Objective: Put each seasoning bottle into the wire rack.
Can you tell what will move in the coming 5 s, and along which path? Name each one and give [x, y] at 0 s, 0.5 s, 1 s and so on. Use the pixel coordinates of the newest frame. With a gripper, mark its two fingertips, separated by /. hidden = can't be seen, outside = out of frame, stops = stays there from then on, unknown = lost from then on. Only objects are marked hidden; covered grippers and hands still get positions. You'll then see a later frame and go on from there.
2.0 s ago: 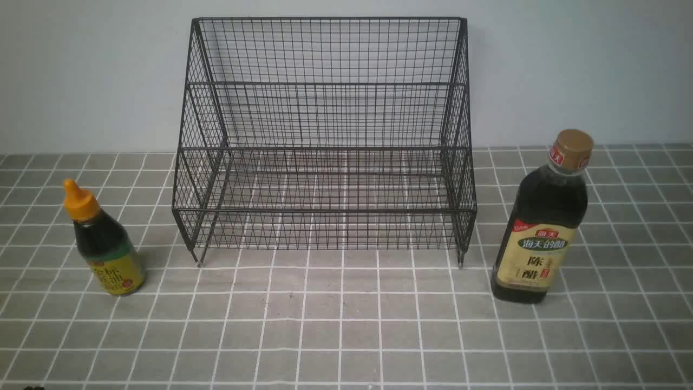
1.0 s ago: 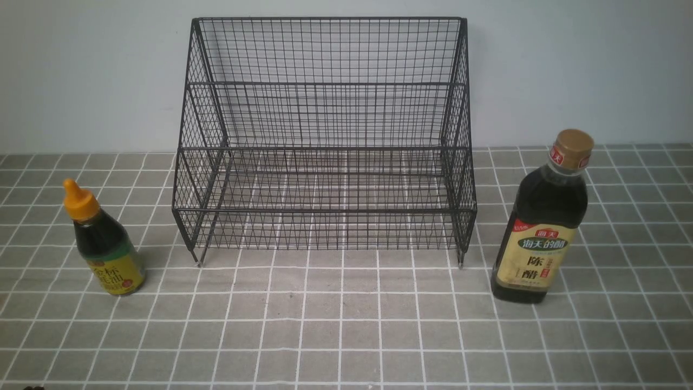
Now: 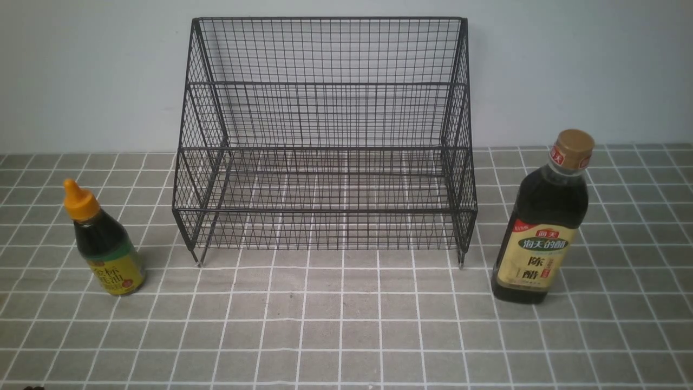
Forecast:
tall dark vinegar bottle: [541, 223] [541, 223] [541, 223] [558, 180] [566, 94] [514, 63] [472, 108] [439, 157] [412, 153] stops
robot's right gripper: outside [634, 135]/[643, 134] [535, 125]/[588, 109] [543, 155]/[571, 150] outside outside [434, 11]/[458, 4] [423, 87]/[443, 77] [418, 72]/[453, 59] outside outside

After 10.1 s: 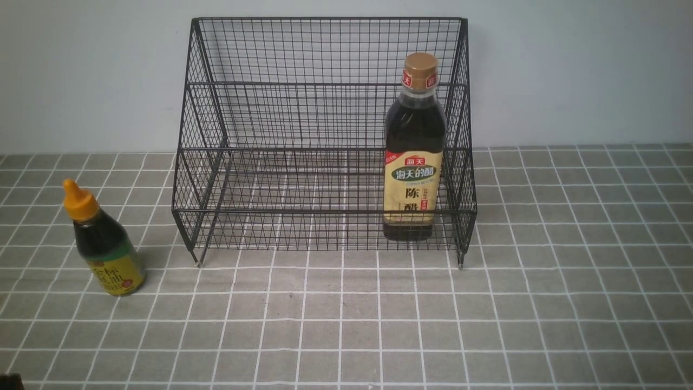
small orange-capped sauce bottle: [105, 243] [105, 243] [105, 243] [105, 243] [105, 243] [92, 216] [96, 151] [195, 114] [228, 168] [234, 187] [234, 187]
robot's left gripper: outside outside outside/[29, 211] [21, 195]/[79, 186] [56, 195]/[104, 185] [69, 158]/[93, 154] [62, 45]/[92, 50] [202, 33]/[227, 39] [233, 105]/[253, 109] [222, 127]/[257, 133] [134, 100]/[175, 105]

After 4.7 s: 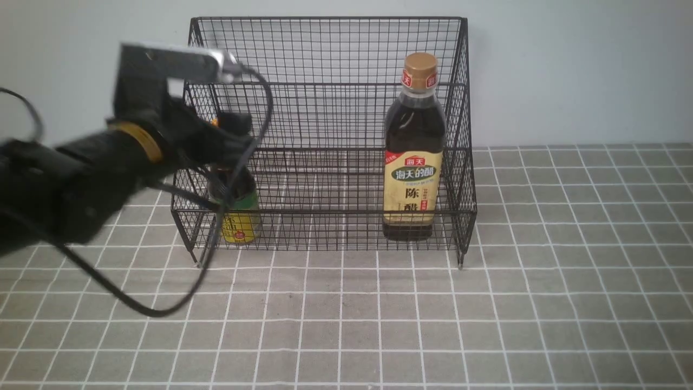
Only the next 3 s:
robot's left gripper: [203, 111]/[249, 117] [64, 142]/[69, 142] outside outside outside stops

